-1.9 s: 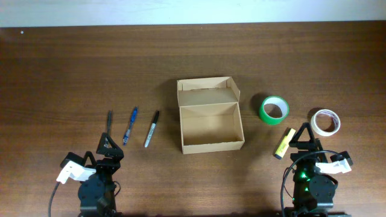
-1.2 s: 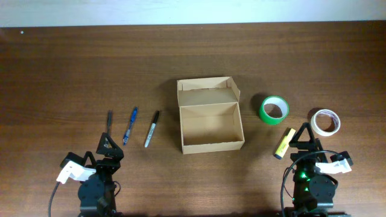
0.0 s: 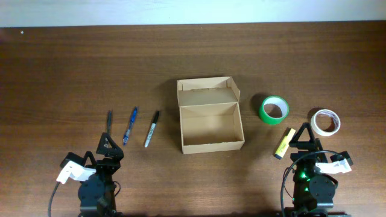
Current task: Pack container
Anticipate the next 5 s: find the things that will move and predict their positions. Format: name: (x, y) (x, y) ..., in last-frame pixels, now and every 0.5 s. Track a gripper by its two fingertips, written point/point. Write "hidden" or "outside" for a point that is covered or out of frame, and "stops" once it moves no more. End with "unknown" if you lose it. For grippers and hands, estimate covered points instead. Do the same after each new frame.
robot's left gripper: (89, 152)/(104, 134) (89, 152)/(104, 134) (89, 152)/(104, 134) (89, 152)/(104, 134) (80, 153)/(107, 137) (47, 119)/(86, 103) (48, 49)/(91, 38) (51, 56)/(94, 45) (58, 64)/(99, 54) stops
robot's right gripper: (307, 125)/(316, 140) (307, 125)/(316, 140) (305, 125)/(318, 140) (292, 128)/(322, 137) (277, 135)/(305, 139) (301, 85)/(344, 83) (312, 77)/(357, 76) (300, 88)/(333, 92) (271, 86)/(298, 87) (266, 107)/(290, 107) (267, 113)/(288, 114)

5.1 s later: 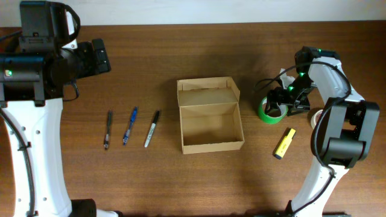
green tape roll: (273, 110) (273, 110) (275, 111) (278, 110) (284, 69) (229, 91) (193, 125) (200, 125) (213, 123) (214, 128) (218, 127)
robot's right gripper: (267, 112)/(287, 114) (271, 111)/(293, 113) (283, 113)/(295, 115) (288, 115)/(289, 115) (313, 61)/(314, 61) (222, 83)/(222, 83) (202, 126)/(203, 126) (217, 112)/(217, 112) (224, 118)/(225, 118) (225, 123)/(226, 123) (229, 122)/(230, 121)

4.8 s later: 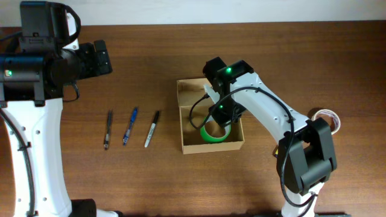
green tape roll: (215, 128) (222, 125) (223, 130) (225, 133) stops
white masking tape roll: (326, 122) (326, 122) (326, 122) (326, 122) (326, 122) (326, 122) (326, 122) (326, 122) (320, 123) (317, 122) (321, 124)
robot's right gripper: (227, 123)/(227, 123) (233, 120)/(234, 120) (234, 128)/(234, 128) (232, 134)/(241, 129) (259, 76)/(276, 71) (323, 100)/(341, 105) (300, 127)/(315, 132) (302, 115)/(317, 119) (301, 120)/(309, 122) (304, 120)/(305, 121) (307, 121)/(308, 121)

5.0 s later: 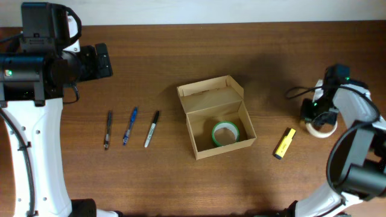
green tape roll: (225, 134) (225, 134) (225, 134) (225, 134) hidden hidden (216, 135) stops
white masking tape roll: (321, 124) hidden hidden hidden hidden (208, 140) (208, 133) (207, 130) (205, 131) (203, 133) (202, 133)
open cardboard box: (217, 117) (217, 117) (217, 117) (216, 117) (213, 117) (210, 118) stops
robot's right gripper: (307, 121)/(308, 121) (311, 113)/(311, 113) (245, 89)/(245, 89) (204, 135)/(204, 135) (206, 143)/(206, 143) (196, 143)/(196, 143) (189, 137)/(190, 136) (192, 132)/(192, 132) (190, 136)/(190, 136) (188, 144)/(197, 138) (194, 93)/(207, 85)

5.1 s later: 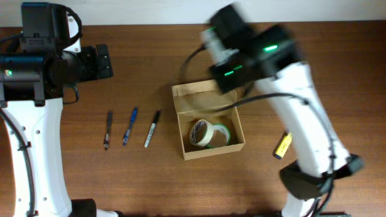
robot's right gripper: (213, 84)/(228, 76) (299, 91)/(315, 95) (262, 106)/(274, 112) (266, 130)/(277, 137) (280, 133)/(293, 140) (279, 128)/(291, 136) (279, 133)/(292, 140) (285, 132)/(297, 140) (277, 129)/(289, 137) (276, 133)/(287, 140) (278, 142)/(279, 143)

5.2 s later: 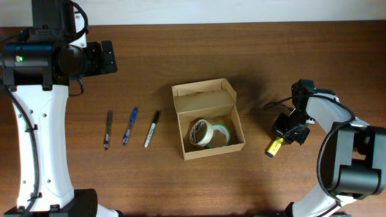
green tape roll: (218, 136) (218, 136) (218, 136) (218, 136) (221, 133) (227, 129) stops
white masking tape roll: (201, 133) (201, 133) (201, 133) (201, 133) (205, 131) (212, 127) stops
yellow highlighter: (277, 143) (285, 135) (264, 123) (235, 127) (234, 125) (241, 118) (236, 119) (234, 121) stops
open cardboard box: (208, 119) (208, 119) (208, 119) (208, 119) (211, 117) (215, 113) stops
robot's left gripper: (72, 65)/(110, 59) (72, 65)/(110, 59) (72, 65)/(110, 58) (73, 68)/(112, 61) (74, 70)/(113, 64) (74, 72)/(112, 66) (68, 72)/(108, 66) stops
robot's right gripper: (278, 142)/(279, 143) (283, 139)/(284, 139) (274, 110)/(276, 110) (230, 128)/(231, 128) (224, 123)/(225, 122) (239, 111)/(240, 110) (233, 115)/(238, 113) (228, 123)/(241, 118) (233, 118)/(247, 113) (287, 94)/(287, 94) (295, 128)/(295, 128)

